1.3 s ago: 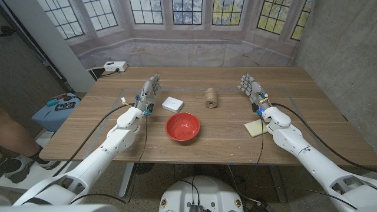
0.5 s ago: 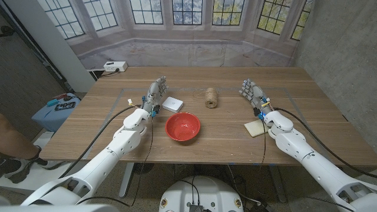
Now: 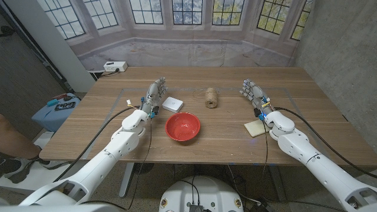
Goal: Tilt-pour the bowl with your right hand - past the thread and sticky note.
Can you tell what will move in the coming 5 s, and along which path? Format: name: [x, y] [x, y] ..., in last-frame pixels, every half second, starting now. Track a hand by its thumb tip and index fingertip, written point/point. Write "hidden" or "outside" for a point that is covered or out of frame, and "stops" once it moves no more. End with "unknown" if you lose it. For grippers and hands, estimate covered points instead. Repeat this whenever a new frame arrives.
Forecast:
right hand: [249, 82]/[245, 80] [246, 82]/[243, 80] [244, 82]/[240, 79] [242, 82]/[238, 79] [240, 84]/[235, 81] [238, 87]/[233, 85] [234, 90]/[230, 88] [231, 93]/[226, 92] [227, 96]/[222, 96] [222, 98]/[218, 98] [214, 100]/[211, 102]

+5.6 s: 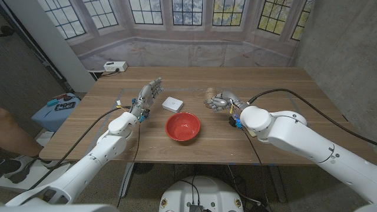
right hand: [207, 101]/[204, 102] [202, 101]/[198, 102] [197, 101]/[193, 103] [194, 102]/[190, 105] [191, 104]/[187, 107] [190, 105]/[186, 108] [189, 107]/[186, 111] [188, 110]/[186, 113] [185, 114]/[187, 115] [184, 116]/[186, 115] [182, 116]/[185, 114]

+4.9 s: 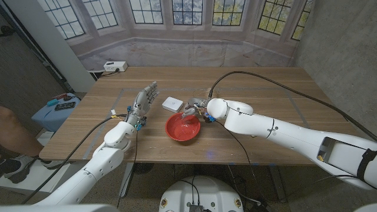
red bowl: [183, 127] [183, 127] [182, 128] [181, 128] [179, 127] [178, 125] [178, 124] [179, 122] [180, 118] [180, 114] [181, 111]
right hand: [183, 116]/[185, 114] [182, 116]/[184, 114] [182, 116]/[184, 115] [183, 115]/[185, 115] [184, 115]/[186, 115] [185, 115]/[187, 113] [186, 114]/[188, 111] [187, 112]/[188, 109] [187, 108]/[189, 105] [188, 103]/[189, 101] [189, 100]/[190, 97]

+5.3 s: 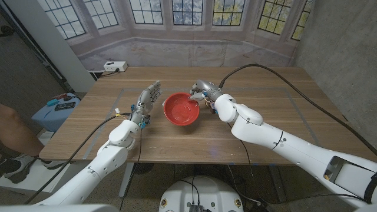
red bowl: [181, 109] [183, 107] [186, 105] [186, 103] [187, 101] [188, 100] [189, 98] [190, 96] [190, 95] [190, 94] [191, 92]
right hand: [189, 98]/[191, 95] [191, 96]/[193, 92] [193, 94]/[195, 90] [194, 92]/[195, 88] [194, 90]/[196, 86] [195, 89]/[196, 84] [197, 87]/[198, 82] [197, 86]/[198, 81] [198, 85]/[198, 80] stops

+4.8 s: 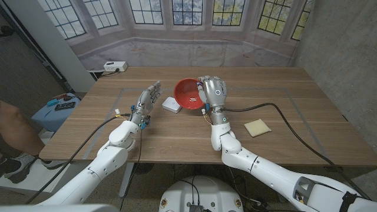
red bowl: [190, 94] [191, 90] [193, 87] [194, 87] [195, 86] [195, 86] [195, 85] [195, 86] [195, 88] [195, 90] [193, 92]
right hand: [199, 84]/[199, 79] [200, 81]/[201, 77] [203, 78]/[203, 74] [203, 78]/[204, 74] [204, 77]/[205, 73] [205, 77]/[206, 73] [205, 76]/[206, 72] [204, 77]/[206, 72] [204, 78]/[206, 74] [203, 80]/[206, 76] [202, 82]/[205, 77]

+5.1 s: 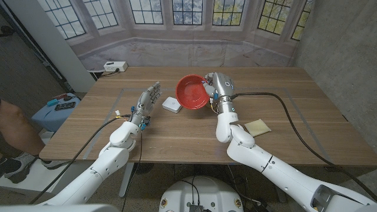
red bowl: [193, 92] [190, 95] [188, 98] [187, 101] [187, 105] [186, 109] [186, 113] [187, 117] [188, 120] [189, 122] [189, 123]
right hand: [202, 82]/[205, 78] [200, 85]/[203, 81] [198, 90]/[201, 84] [196, 93]/[199, 88] [195, 97]/[198, 93] [195, 102]/[197, 97] [194, 106]/[197, 101] [195, 109]/[197, 105] [196, 112]/[198, 108] [196, 114]/[199, 111] [196, 116]/[199, 113]

